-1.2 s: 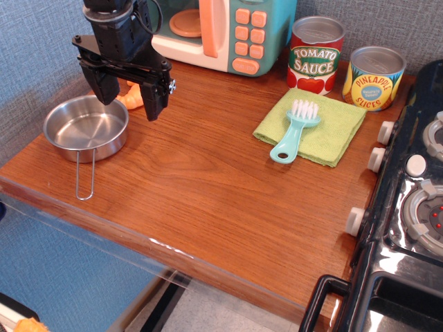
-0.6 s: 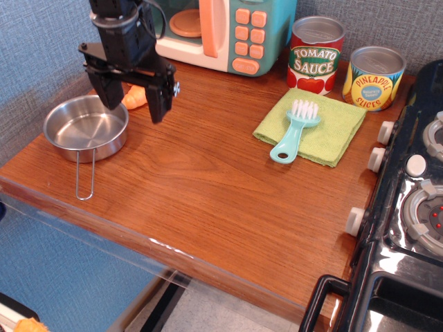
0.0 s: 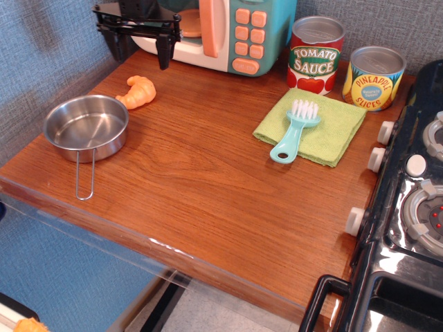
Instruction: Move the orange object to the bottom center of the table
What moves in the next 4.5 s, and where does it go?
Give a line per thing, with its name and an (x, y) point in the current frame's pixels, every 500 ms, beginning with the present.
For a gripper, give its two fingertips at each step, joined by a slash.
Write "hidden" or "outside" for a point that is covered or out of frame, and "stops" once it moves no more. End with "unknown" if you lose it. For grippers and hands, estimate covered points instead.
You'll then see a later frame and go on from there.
orange toy croissant: (138, 93) (139, 93) (140, 94) (142, 91) (159, 69) (180, 60) (188, 129) (195, 189) (197, 203) (198, 203)
black robot gripper: (118, 61)/(164, 68) (124, 82)/(164, 87) (127, 95)/(159, 102) (130, 93)/(161, 99) (147, 70)/(179, 74) (167, 62)/(202, 67) (176, 128)/(210, 141) (183, 186)/(216, 205) (173, 178)/(210, 199) (151, 138)/(196, 158)

